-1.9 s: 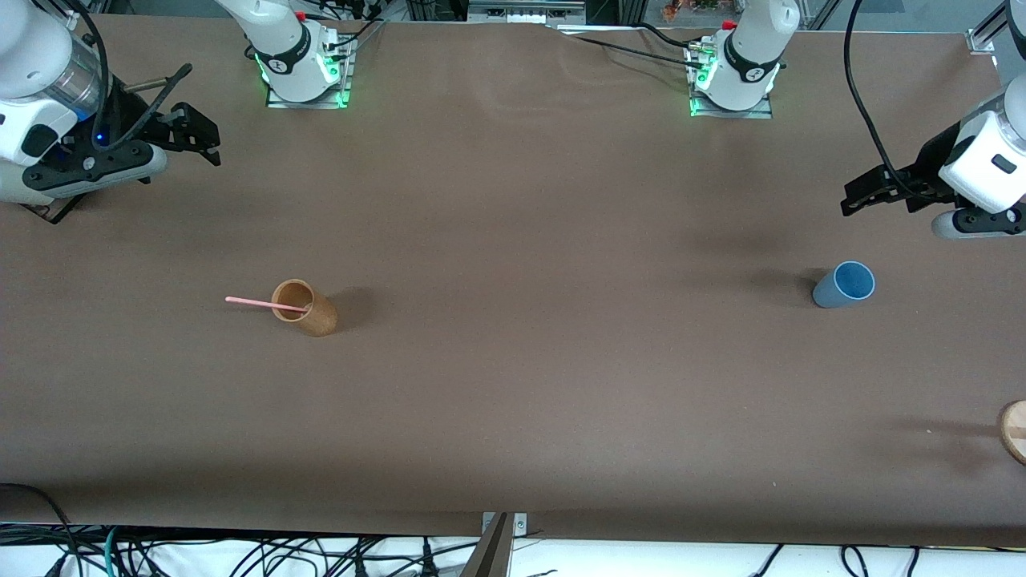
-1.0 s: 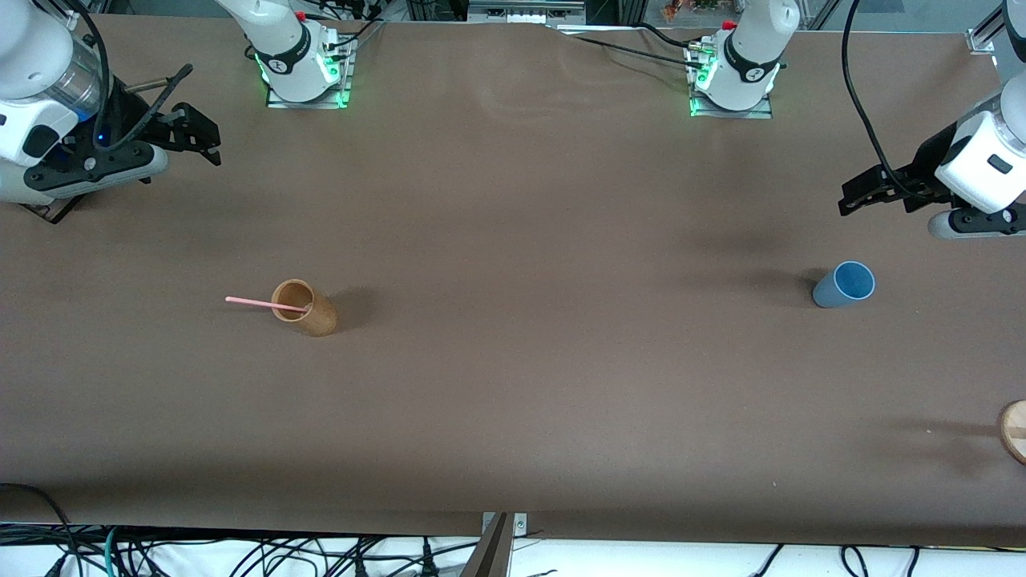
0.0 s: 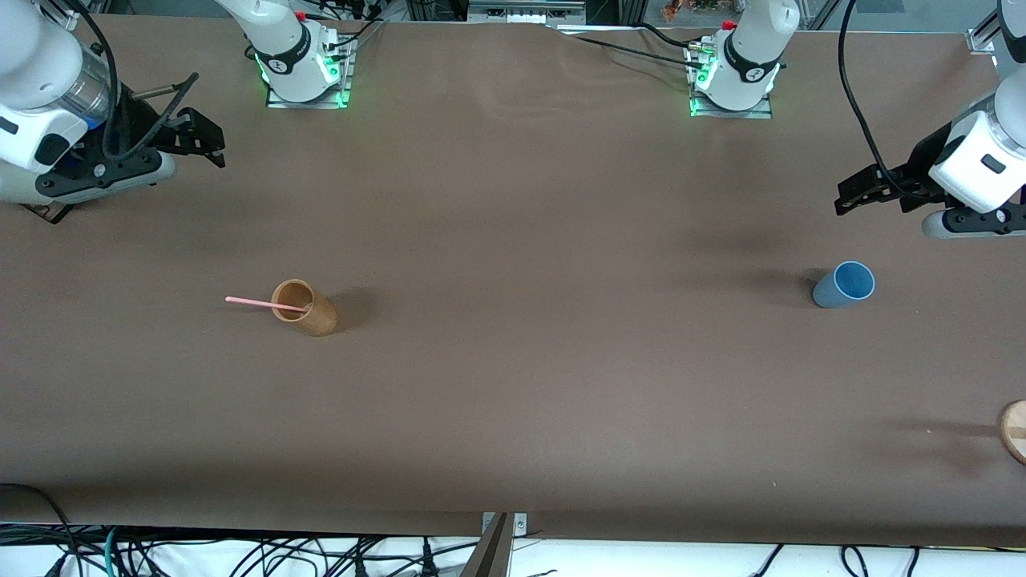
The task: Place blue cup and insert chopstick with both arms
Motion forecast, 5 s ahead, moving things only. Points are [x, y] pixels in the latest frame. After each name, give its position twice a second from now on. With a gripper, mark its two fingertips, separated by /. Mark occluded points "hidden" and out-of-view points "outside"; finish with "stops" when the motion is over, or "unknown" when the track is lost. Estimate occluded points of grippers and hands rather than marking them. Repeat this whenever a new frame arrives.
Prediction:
blue cup: [843, 285] [843, 285] [843, 285] [843, 285] [843, 285] [843, 285] [817, 293] [792, 300] [710, 298] [593, 290] [542, 288]
robot's left gripper: [839, 208]/[900, 205] [816, 223]/[874, 221] [795, 269]/[846, 266] [808, 280]/[856, 280] [805, 280]/[851, 281] [803, 283]/[847, 283] [813, 285]/[828, 285] [821, 288]/[823, 288] [685, 296]/[687, 296] [547, 285]/[550, 285] [517, 285]/[519, 285]
robot's right gripper: [156, 179]/[218, 163] [159, 182]/[221, 166] [163, 190]/[224, 174] [187, 230]/[244, 215] [217, 286]/[268, 273] [223, 297]/[271, 276] [209, 305]/[254, 281] [220, 309]/[254, 287] [226, 308]/[250, 292] [234, 305]/[246, 297] [240, 303]/[244, 300]

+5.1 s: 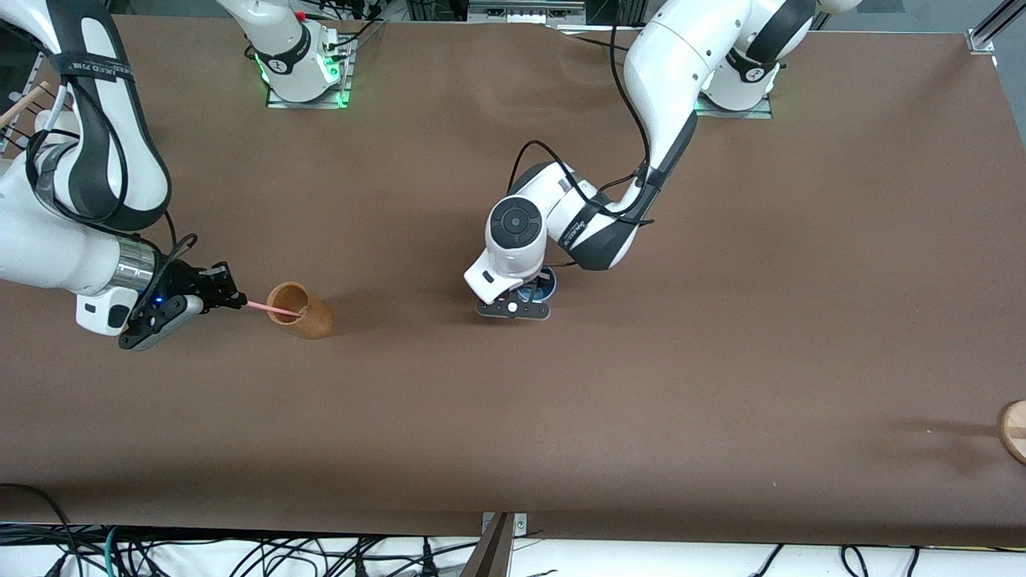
pink chopstick: [268, 308] [265, 305] [271, 289] [279, 268] [333, 240] [431, 224] [521, 213] [523, 242] [525, 243] [521, 258] [519, 273]
robot's left gripper: [514, 286]/[517, 286] [508, 290]/[527, 292] [499, 283]/[544, 285] [569, 274]/[624, 273] [824, 261]/[889, 266] [910, 192]/[975, 188] [881, 192]/[942, 190] [879, 198]/[941, 198] stops
robot's right gripper: [239, 303]/[243, 301] [232, 300]/[236, 297] [231, 280]/[236, 277] [228, 262]/[233, 259] [295, 216]/[300, 213] [427, 180]/[433, 179] [508, 200]/[513, 200] [507, 228]/[513, 228] [511, 226]/[517, 227] [504, 237]/[510, 237] [504, 251]/[513, 252]

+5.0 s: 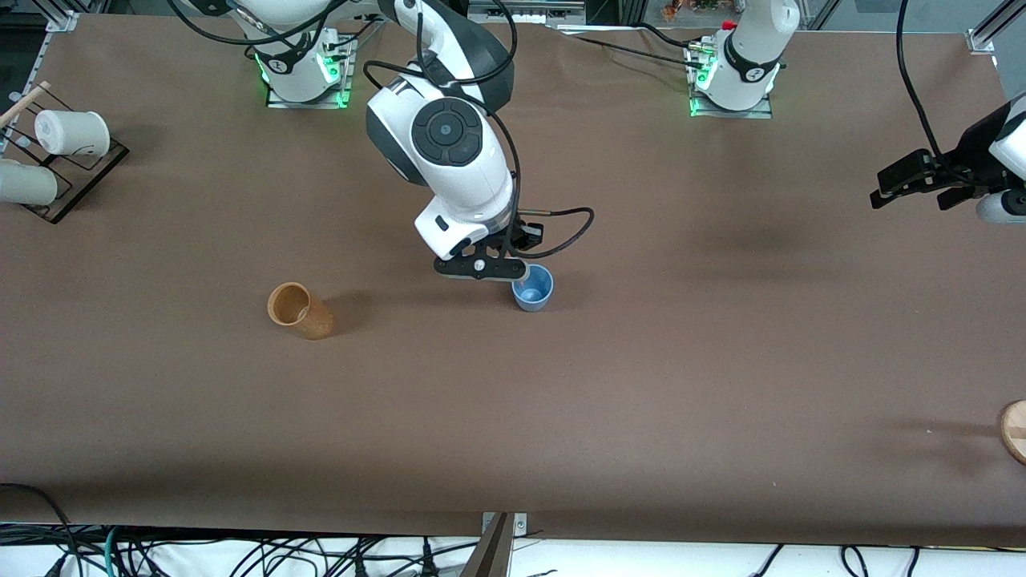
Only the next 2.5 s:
robot's right gripper: [504, 251]/[512, 252] [481, 248]/[527, 250] [356, 250]/[415, 244] [211, 205]/[274, 191] [186, 194]/[250, 179] [186, 195]/[250, 179]

